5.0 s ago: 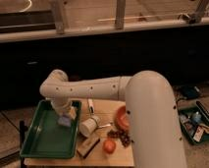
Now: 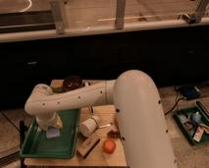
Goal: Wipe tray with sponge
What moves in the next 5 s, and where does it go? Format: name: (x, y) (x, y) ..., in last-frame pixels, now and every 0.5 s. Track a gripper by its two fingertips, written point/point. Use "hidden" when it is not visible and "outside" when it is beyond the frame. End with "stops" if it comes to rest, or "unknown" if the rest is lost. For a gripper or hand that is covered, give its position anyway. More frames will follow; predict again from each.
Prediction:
blue sponge: (53, 132) (53, 132) (54, 133) (55, 133) (58, 132) (61, 131) (58, 133) (58, 134) (60, 133) (62, 132) (56, 138)
robot's right gripper: (52, 131)/(49, 131) (52, 131)/(49, 131) (52, 130)/(49, 131) (53, 130)/(51, 131) (56, 131)/(55, 131) (60, 130)/(58, 130) (56, 130)/(54, 130) (55, 137)/(53, 137) (60, 135)/(58, 136) (59, 131)/(57, 131) (53, 136)/(51, 137)

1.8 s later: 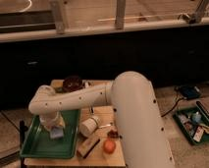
blue sponge: (56, 133) (59, 132) (61, 131) (57, 134) (59, 133) (61, 133) (58, 136) (58, 140) (64, 136) (62, 131) (60, 134)
robot's right gripper: (55, 131)/(53, 131) (59, 130)/(57, 131) (59, 129)/(57, 129) (54, 135)/(53, 135) (58, 137)/(56, 137) (62, 131)/(60, 132) (54, 133)/(52, 133) (55, 140)/(54, 140) (62, 135)/(60, 135) (60, 129)/(59, 129) (54, 135)/(52, 135)

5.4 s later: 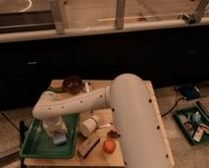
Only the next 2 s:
blue sponge: (59, 138) (64, 132) (63, 132) (61, 131) (60, 130)
robot's right gripper: (58, 137)/(57, 137) (62, 131)/(60, 131) (58, 129)/(57, 129) stops

